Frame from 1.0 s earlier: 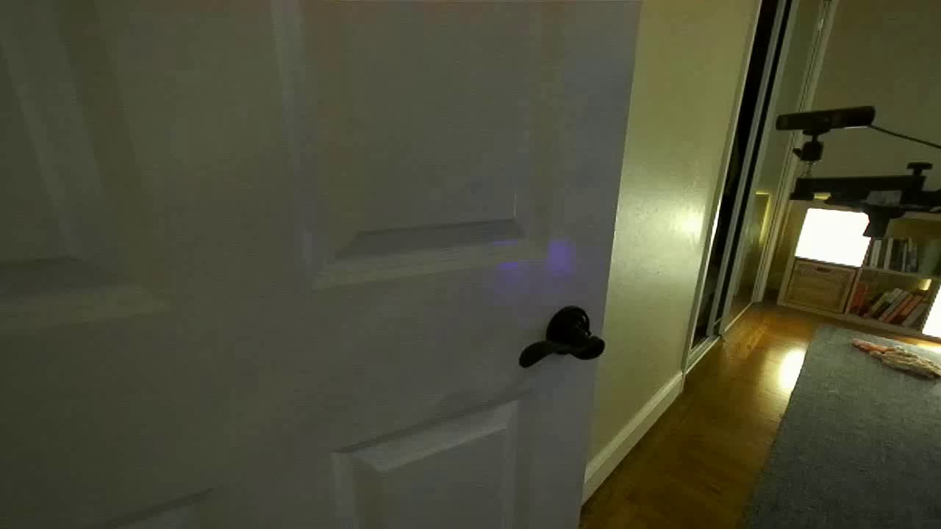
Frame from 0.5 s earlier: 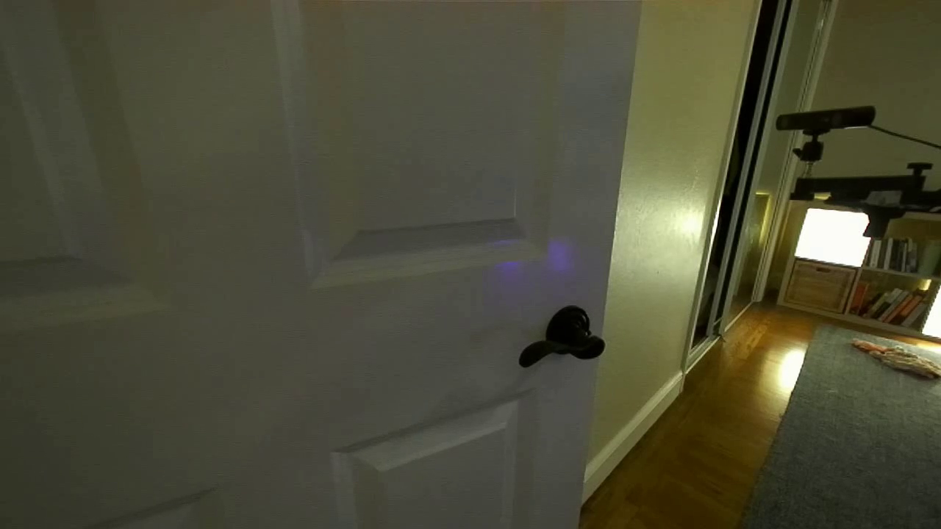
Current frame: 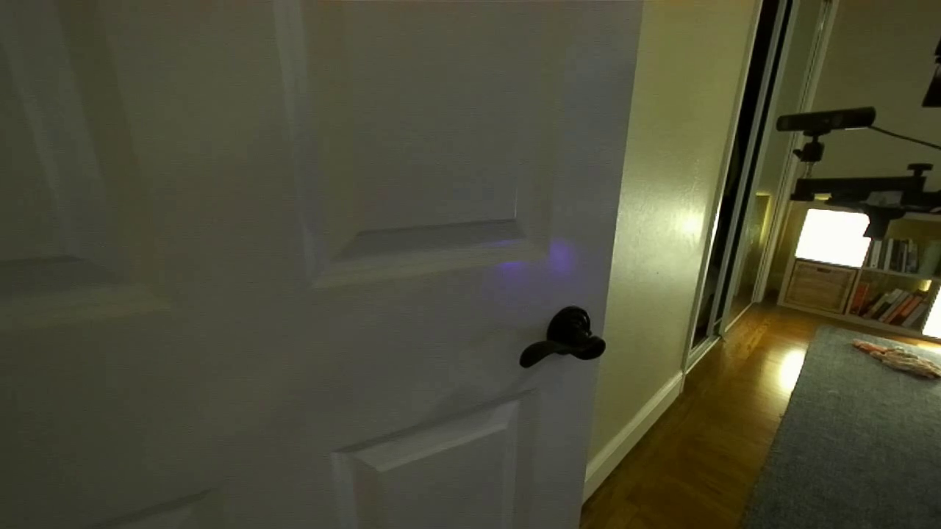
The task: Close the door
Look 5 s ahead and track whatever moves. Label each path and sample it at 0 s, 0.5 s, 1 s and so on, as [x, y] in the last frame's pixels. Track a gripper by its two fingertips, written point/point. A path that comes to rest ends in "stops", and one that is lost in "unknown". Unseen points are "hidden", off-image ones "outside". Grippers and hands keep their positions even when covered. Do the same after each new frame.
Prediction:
white panel door: [306, 259] [306, 259] [306, 259] [306, 259] [306, 259] [306, 259] [306, 259] [298, 259] [283, 259] [268, 260] [251, 262]
gripper: outside/[940, 108] [864, 129]/[861, 130] [818, 128]/[830, 122] [810, 133]/[822, 127] [722, 162]/[716, 159] [646, 145]/[638, 143] [618, 128]/[617, 128] [593, 130]/[591, 129] [553, 127]/[551, 126] [504, 127]/[501, 127] [462, 135]/[459, 134]

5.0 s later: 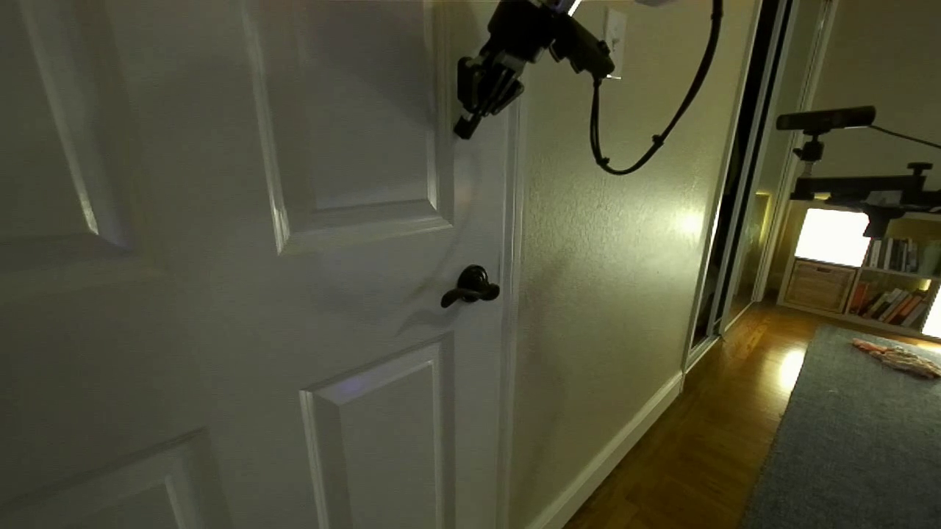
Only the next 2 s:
gripper: [462, 135]/[459, 134] [448, 136]/[445, 136] [459, 144]/[449, 144] [555, 142]/[536, 139] [707, 140]/[708, 128]

